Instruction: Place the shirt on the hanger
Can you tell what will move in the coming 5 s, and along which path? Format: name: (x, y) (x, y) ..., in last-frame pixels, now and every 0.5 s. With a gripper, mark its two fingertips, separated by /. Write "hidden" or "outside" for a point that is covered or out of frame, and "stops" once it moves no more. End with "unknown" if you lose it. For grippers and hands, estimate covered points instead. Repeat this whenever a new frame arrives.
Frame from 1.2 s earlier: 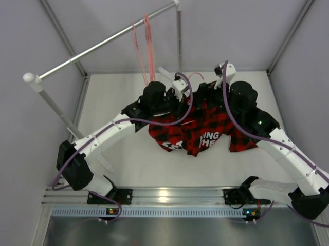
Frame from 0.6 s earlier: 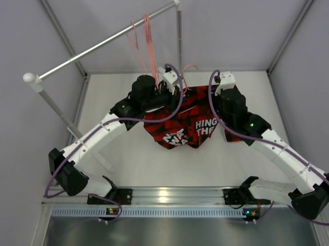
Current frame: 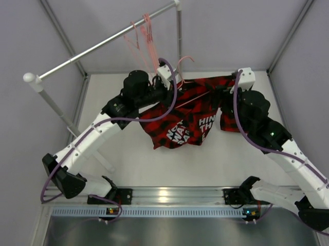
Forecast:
red and black plaid shirt: (189, 112) (184, 114) (169, 120) (156, 139) (152, 145) (145, 137) (127, 125) (111, 118) (106, 119) (104, 120) (103, 121)
pink plastic hanger: (181, 93) (175, 92) (157, 102) (145, 125) (135, 131) (119, 121) (98, 96) (84, 83) (78, 84) (76, 88) (79, 90)
robot's left gripper: (183, 92)/(183, 93) (175, 92)/(176, 93) (159, 102)/(159, 103) (144, 123)/(145, 123) (141, 141)/(142, 142) (117, 123)/(118, 123) (100, 96)/(101, 96) (81, 86)/(82, 85) (81, 91)/(82, 90) (79, 91)/(82, 89) (77, 88)/(99, 81)
robot's right gripper: (212, 92)/(230, 89) (227, 97)/(251, 97) (217, 115)/(238, 112) (212, 111)/(228, 109) (206, 108)/(226, 104) (191, 102)/(209, 96) (189, 102)/(205, 97) (187, 105)/(203, 100) (185, 109)/(201, 104) (179, 113)/(195, 107) (182, 111)/(199, 106)

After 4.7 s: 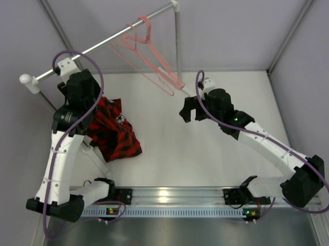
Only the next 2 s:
robot's left gripper: (78, 93)/(91, 85) (91, 83)/(113, 85) (123, 96)/(139, 95) (122, 104)/(138, 104) (119, 101)/(136, 103)
robot's right gripper: (180, 113)/(196, 107) (189, 108)/(207, 103) (216, 106)/(237, 107) (218, 107)/(239, 109) (221, 102)/(243, 105)

